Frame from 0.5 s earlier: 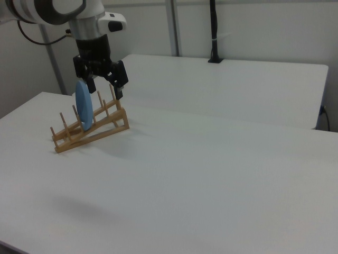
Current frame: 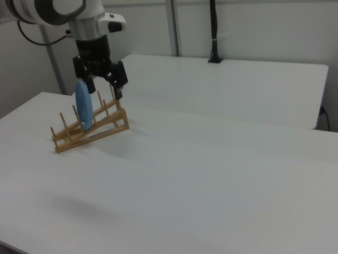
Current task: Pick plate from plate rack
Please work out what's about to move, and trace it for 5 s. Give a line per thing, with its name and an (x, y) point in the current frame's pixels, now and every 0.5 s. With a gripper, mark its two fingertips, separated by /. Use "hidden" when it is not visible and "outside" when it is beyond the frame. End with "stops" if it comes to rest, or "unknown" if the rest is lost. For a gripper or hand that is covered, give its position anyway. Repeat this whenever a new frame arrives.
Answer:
blue plate: (84, 105) (84, 105) (84, 105) (84, 105) (84, 105) (84, 105) (84, 102) (83, 98) (82, 93) (83, 87) (92, 75)
gripper: (119, 99)/(95, 93) (119, 99)/(95, 93) (112, 89)/(84, 91) (103, 68)/(78, 71) (93, 68)/(73, 71) (97, 87)/(81, 90) (92, 88)/(78, 90) (91, 91)/(83, 92) (88, 91)/(87, 92) (88, 87)/(87, 87) (93, 72)/(92, 72)

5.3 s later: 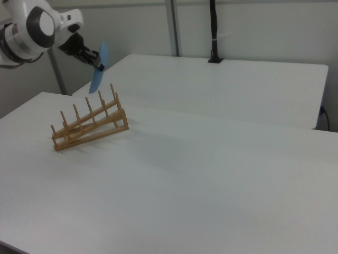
blue plate: (99, 68) (103, 109) (107, 147) (115, 161) (122, 175) (126, 185) (127, 187) stops
gripper: (103, 69)/(102, 69) (117, 99)/(115, 99) (130, 138)/(128, 138) (134, 164)/(132, 163) (143, 187)/(142, 186) (144, 197)/(143, 195) (149, 203)/(138, 193) (151, 182)/(130, 165) (139, 121)/(121, 103) (124, 105)/(107, 93) (132, 98)/(111, 96)

